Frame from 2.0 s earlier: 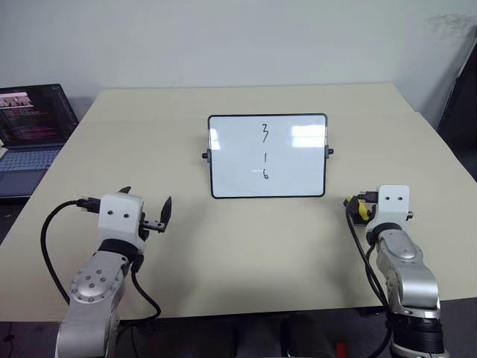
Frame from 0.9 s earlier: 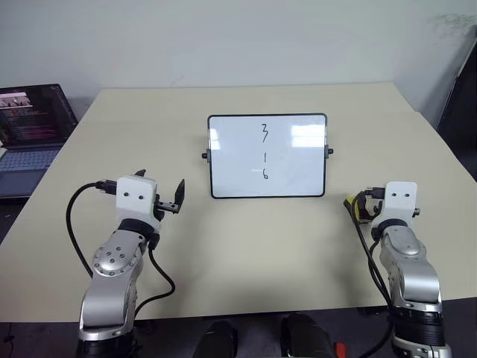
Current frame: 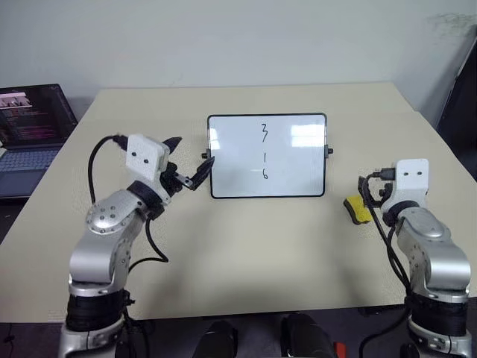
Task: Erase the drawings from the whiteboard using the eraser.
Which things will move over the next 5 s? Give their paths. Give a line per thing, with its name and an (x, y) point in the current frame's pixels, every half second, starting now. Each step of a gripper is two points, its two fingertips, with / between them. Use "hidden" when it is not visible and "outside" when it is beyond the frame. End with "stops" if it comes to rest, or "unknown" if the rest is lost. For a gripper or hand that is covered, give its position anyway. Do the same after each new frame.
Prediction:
left gripper: (182, 138)/(215, 157) (234, 187)/(248, 214) (237, 207)/(243, 236) (244, 207)/(249, 237) (243, 207)/(248, 237) stops
right gripper: (361, 177)/(400, 179) (344, 182)/(382, 178) (350, 189)/(387, 184) (343, 198)/(378, 192) (341, 203)/(376, 197) (339, 203)/(375, 196) (339, 202)/(374, 195) (338, 201)/(374, 194) (337, 202)/(372, 195) (339, 203)/(371, 196) (347, 203)/(364, 200)

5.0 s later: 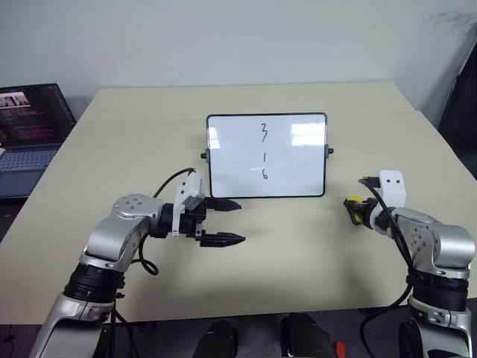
yellow and black eraser: (359, 210) (359, 204) (335, 149) (301, 125) (271, 112) (265, 116) (266, 125) (266, 125) (273, 134) (278, 146) (287, 152)
left gripper: (241, 207)/(245, 239) (241, 207)/(246, 239) (241, 177)/(259, 203) (233, 175)/(257, 192) (226, 169)/(252, 186) (221, 169)/(247, 184) (218, 168)/(245, 183) (219, 166)/(247, 181) (217, 163)/(244, 178) stops
right gripper: (347, 203)/(364, 200) (348, 197)/(364, 194) (323, 142)/(340, 139) (291, 123)/(307, 117) (261, 112)/(276, 105) (256, 118)/(270, 109) (258, 128)/(272, 119) (258, 127)/(272, 118) (265, 137)/(279, 128) (270, 149)/(284, 139) (278, 154)/(292, 145)

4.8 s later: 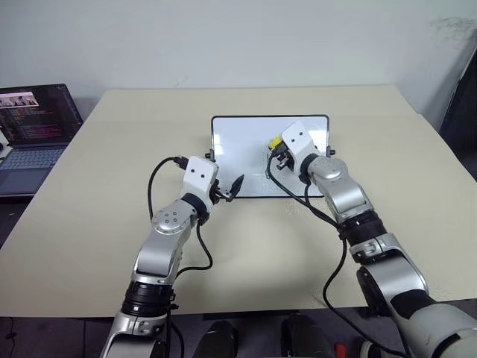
yellow and black eraser: (282, 149) (293, 157) (296, 170) (278, 154) (272, 155) (271, 162) (281, 174) (291, 174) (301, 174) (288, 172) (268, 166)
left gripper: (215, 160)/(244, 175) (216, 165)/(244, 179) (219, 166)/(246, 181) (221, 168)/(248, 183) (221, 170)/(249, 185) (221, 172)/(248, 186) (221, 172)/(248, 186) (223, 173)/(249, 188) (224, 175)/(250, 190) (223, 176)/(250, 191) (222, 180)/(249, 195)
right gripper: (274, 152)/(288, 142) (283, 157)/(297, 150) (285, 168)/(300, 162) (267, 154)/(282, 146) (263, 156)/(277, 148) (263, 165)/(277, 155) (273, 177)/(286, 167) (282, 174)/(296, 166) (290, 171)/(305, 165) (278, 171)/(293, 164) (259, 168)/(274, 159)

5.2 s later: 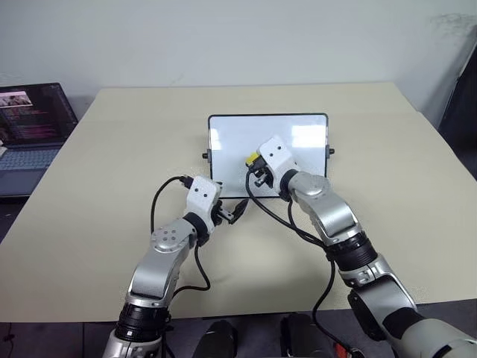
yellow and black eraser: (260, 166) (264, 170) (278, 185) (287, 191) (290, 186) (293, 183) (299, 184) (320, 187) (351, 206) (370, 218) (370, 218)
left gripper: (222, 183)/(249, 198) (222, 183)/(249, 198) (221, 183)/(248, 198) (222, 183)/(249, 198) (222, 180)/(249, 196) (224, 178)/(251, 194) (231, 177)/(256, 195) (246, 183)/(267, 206) (266, 197)/(280, 228) (279, 205)/(287, 241) (277, 205)/(284, 241)
right gripper: (252, 169)/(265, 159) (256, 173)/(269, 163) (270, 189)/(283, 178) (279, 195)/(292, 184) (281, 189)/(295, 179) (283, 182)/(298, 175) (289, 182)/(303, 175) (309, 182)/(324, 176) (339, 200)/(355, 196) (359, 211)/(375, 208) (358, 211)/(375, 208)

